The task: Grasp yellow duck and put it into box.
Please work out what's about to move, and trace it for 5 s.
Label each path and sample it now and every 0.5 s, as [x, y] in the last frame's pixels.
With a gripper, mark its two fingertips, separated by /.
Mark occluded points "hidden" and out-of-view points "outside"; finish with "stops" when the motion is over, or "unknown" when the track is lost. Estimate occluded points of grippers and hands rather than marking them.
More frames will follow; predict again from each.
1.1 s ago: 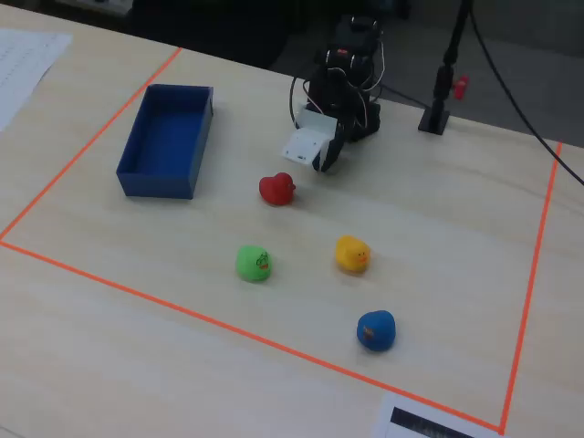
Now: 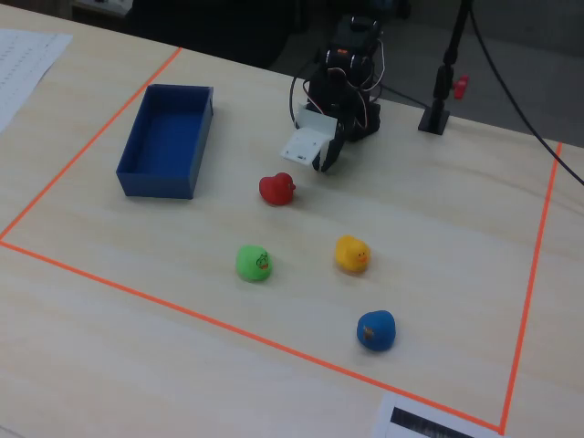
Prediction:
gripper: [320, 172]/[320, 172] [319, 173]/[327, 176] [319, 172]/[319, 172] [303, 138]/[340, 152] [319, 176]/[355, 190] [337, 209]/[373, 223] [360, 218]/[402, 228] [351, 223]/[394, 231] [340, 235]/[383, 244] [340, 244]/[382, 253] [341, 251]/[382, 260]

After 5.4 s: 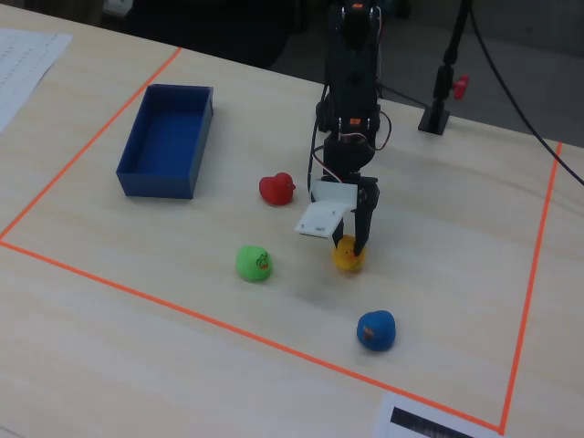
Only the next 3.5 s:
yellow rubber duck: [349, 254] [314, 218] [204, 129] [149, 117] [161, 144] [171, 165] stops
gripper: [343, 257]/[349, 258] [325, 229]/[329, 231] [181, 111]/[184, 113] [146, 114]/[147, 117] [162, 131]/[169, 150] [244, 130]/[244, 130] [314, 169]/[314, 169] [319, 172]/[319, 172]

